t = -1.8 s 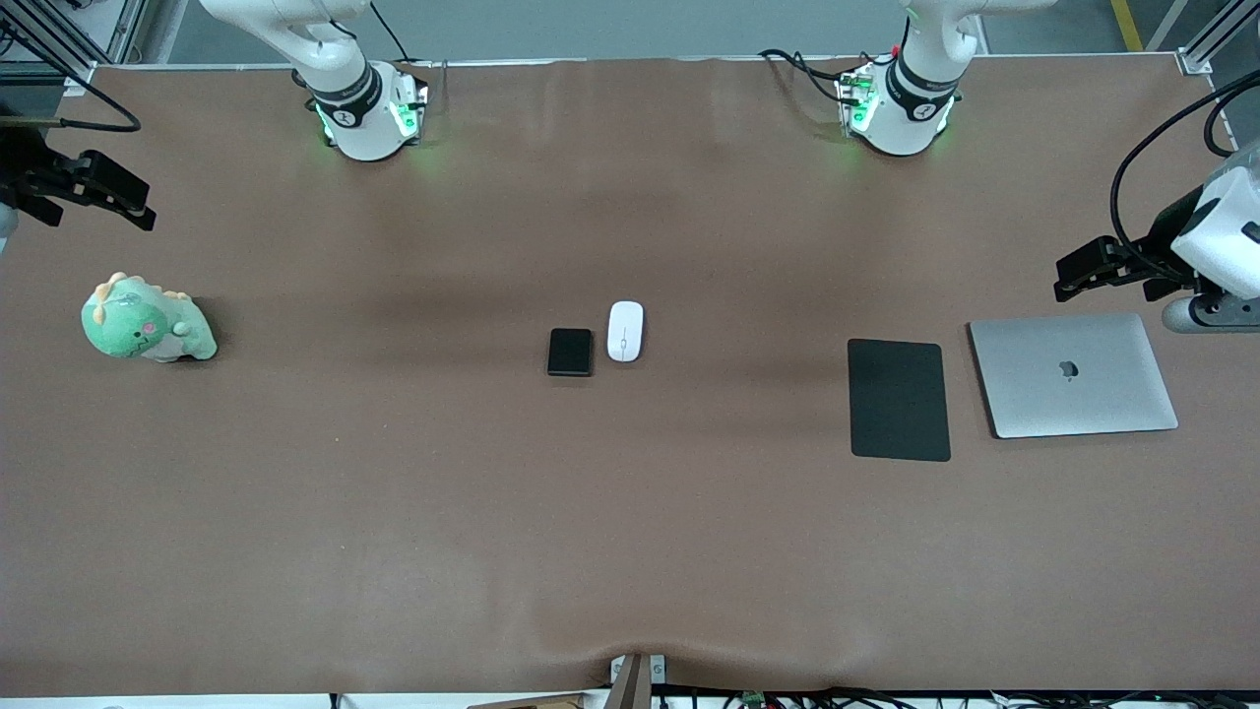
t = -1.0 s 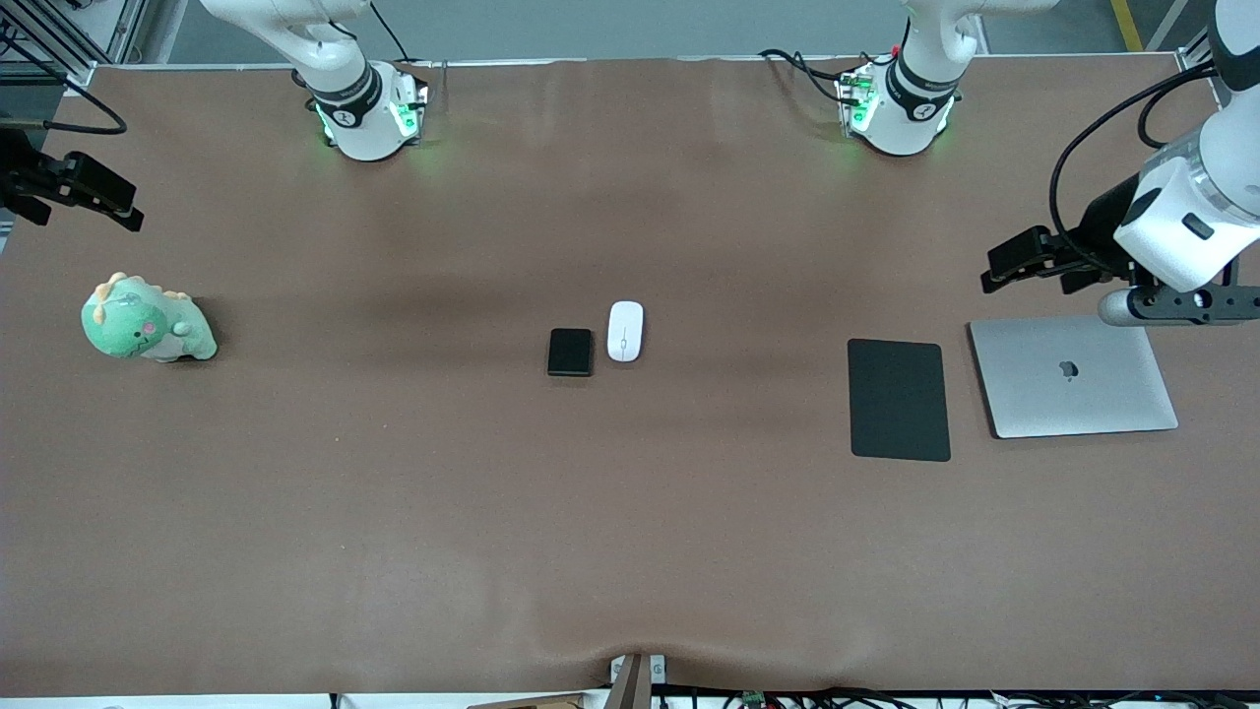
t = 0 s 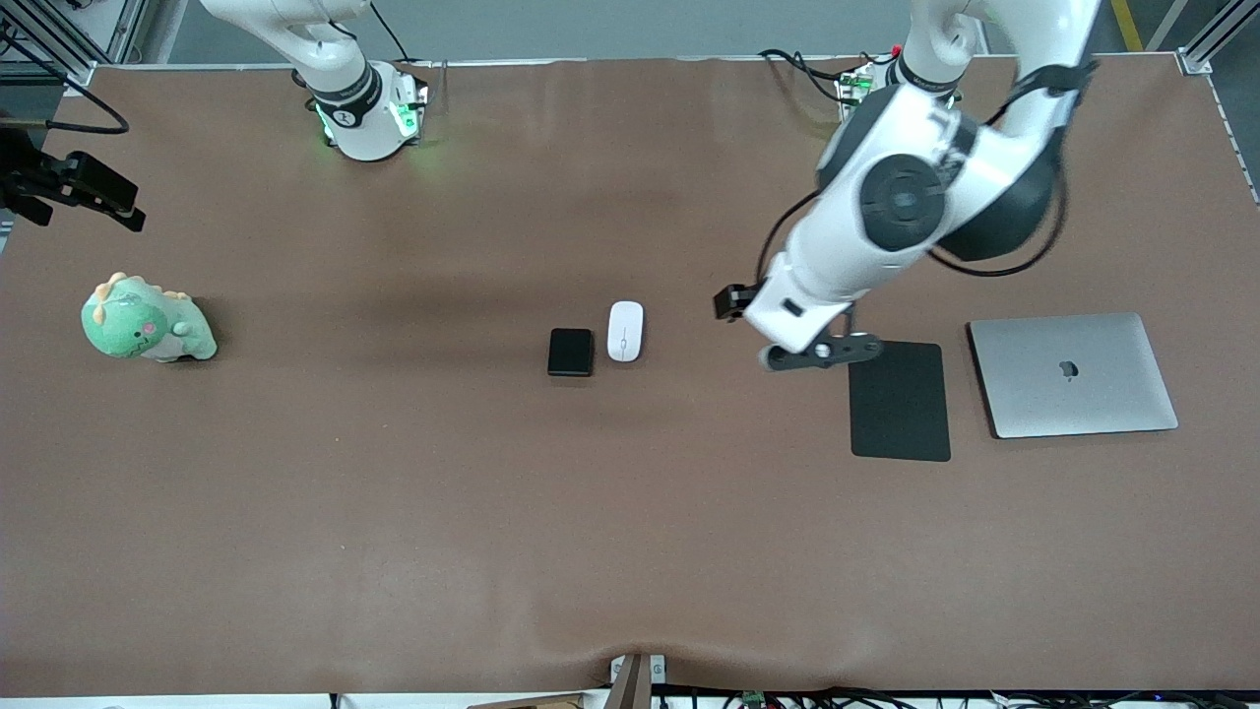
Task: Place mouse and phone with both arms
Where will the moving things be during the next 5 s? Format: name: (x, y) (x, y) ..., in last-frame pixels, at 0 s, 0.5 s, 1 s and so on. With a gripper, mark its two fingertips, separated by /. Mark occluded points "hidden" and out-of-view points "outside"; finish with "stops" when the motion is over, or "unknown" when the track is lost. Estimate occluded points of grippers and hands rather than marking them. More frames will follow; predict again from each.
robot's left gripper: (732, 315)/(797, 308) (646, 337)/(704, 325) (612, 346)/(666, 338) (611, 335)/(661, 332) (603, 331)/(652, 333) (601, 327)/(650, 333) (601, 326)/(646, 332) (608, 328)/(639, 333) (615, 333)/(648, 337) (687, 364)/(725, 366) (791, 392)/(830, 393)
robot's right gripper: (54, 219)/(140, 224) (53, 219)/(139, 224) (52, 219)/(138, 224) (57, 224)/(142, 228) (71, 241)/(156, 244) (94, 260)/(177, 261) (151, 313)/(226, 312) (198, 343)/(269, 339) (242, 347)/(308, 341) (302, 367)/(365, 365) (360, 380)/(418, 383)

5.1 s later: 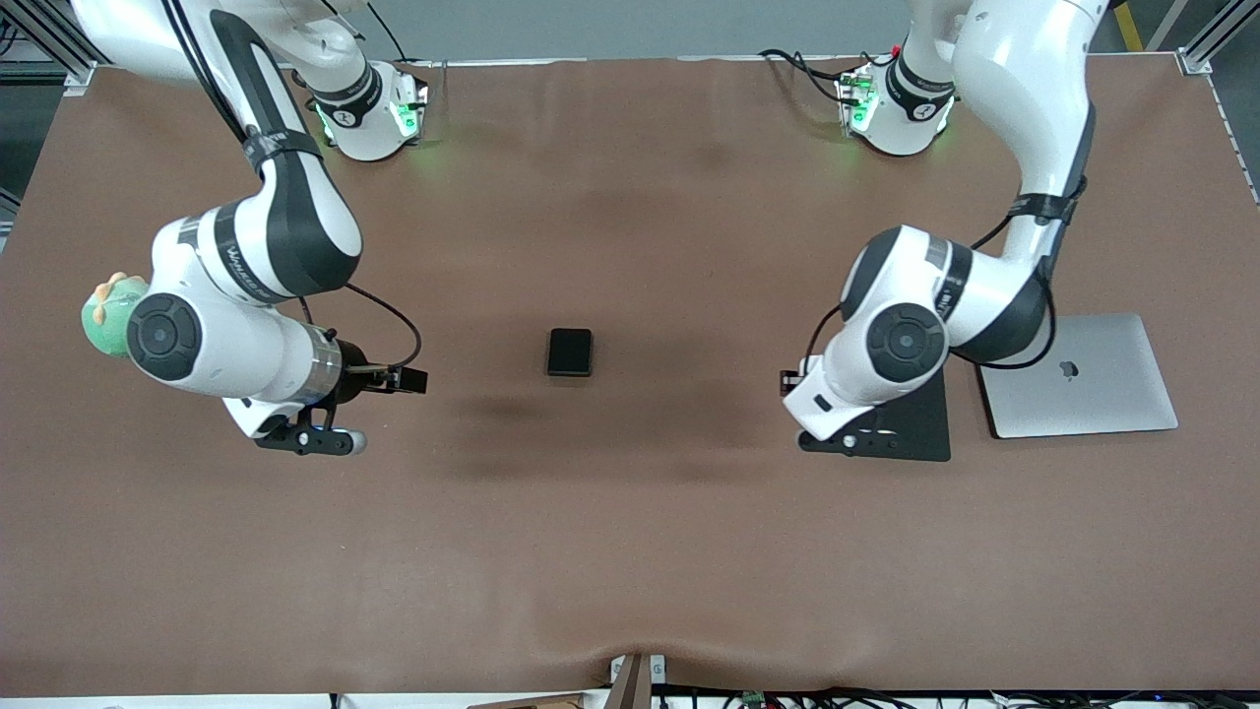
small black phone: (571, 351) (571, 351) (571, 351) (571, 351) (571, 351) (571, 351) (571, 351) (569, 354) (532, 368) (447, 372) (387, 363)
robot's left gripper: (800, 392)/(838, 394) (853, 396)/(891, 397) (877, 400)/(913, 403) (888, 390)/(922, 393) (881, 390)/(914, 394) (879, 392)/(929, 398) (887, 393)/(941, 398) (906, 382)/(967, 387) (913, 367)/(978, 368) (934, 351)/(1005, 350) (971, 354)/(1050, 352)
robot's right gripper: (366, 381)/(424, 385) (430, 379)/(486, 386) (490, 366)/(544, 372) (519, 354)/(570, 360) (541, 352)/(589, 356) (543, 349)/(592, 352) (548, 348)/(596, 351) (548, 352)/(588, 355) (511, 357)/(551, 364) (431, 364)/(472, 372) (343, 365)/(382, 370)

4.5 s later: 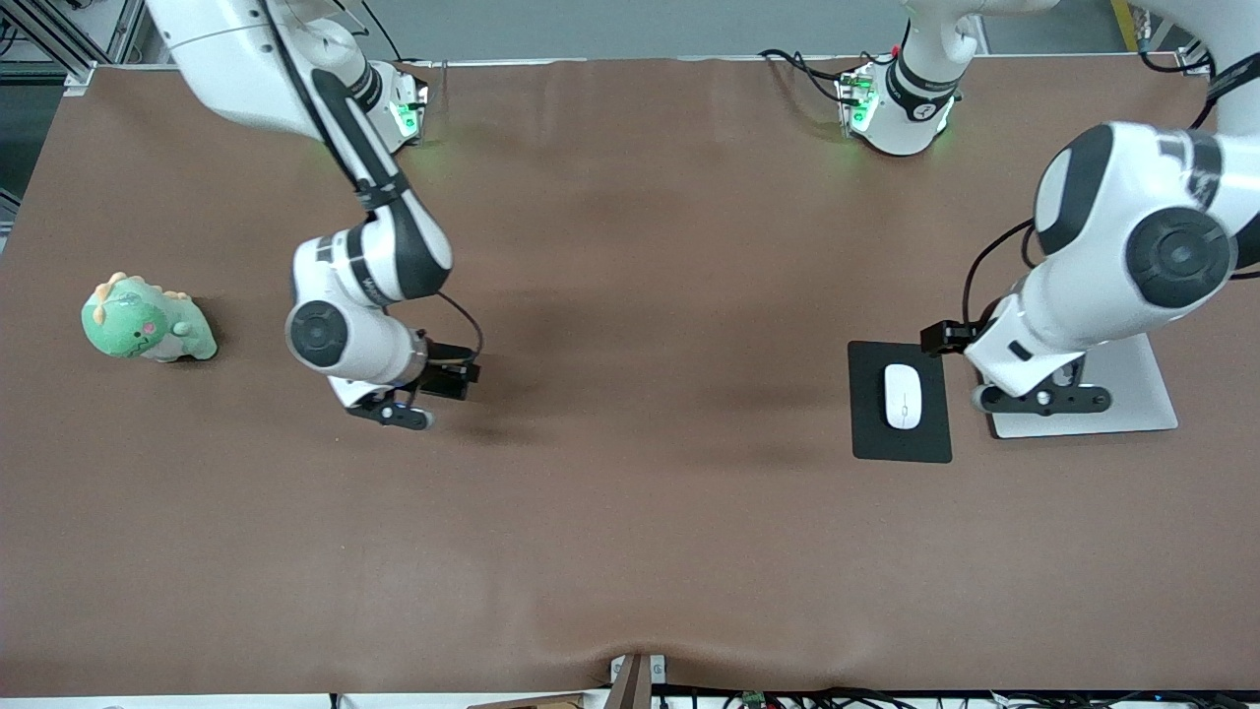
small black phone: (447, 372) (387, 363) (327, 354) (271, 344) (286, 341) stops
robot's left gripper: (934, 351)/(1005, 350) (971, 354)/(1050, 352) (1011, 323)/(1094, 318) (1054, 256)/(1139, 248) (1081, 226)/(1167, 214) (1101, 192)/(1192, 182) (1130, 191)/(1221, 184) (1106, 200)/(1193, 197) (1105, 209)/(1193, 212) stops
robot's right gripper: (431, 364)/(472, 372) (343, 365)/(382, 370) (278, 352)/(318, 356) (254, 339)/(293, 342) (268, 336)/(306, 338) (267, 334)/(312, 337) (259, 348)/(306, 349) (223, 365)/(276, 363) (181, 400)/(244, 394) (117, 402)/(192, 393) (90, 333)/(166, 321)

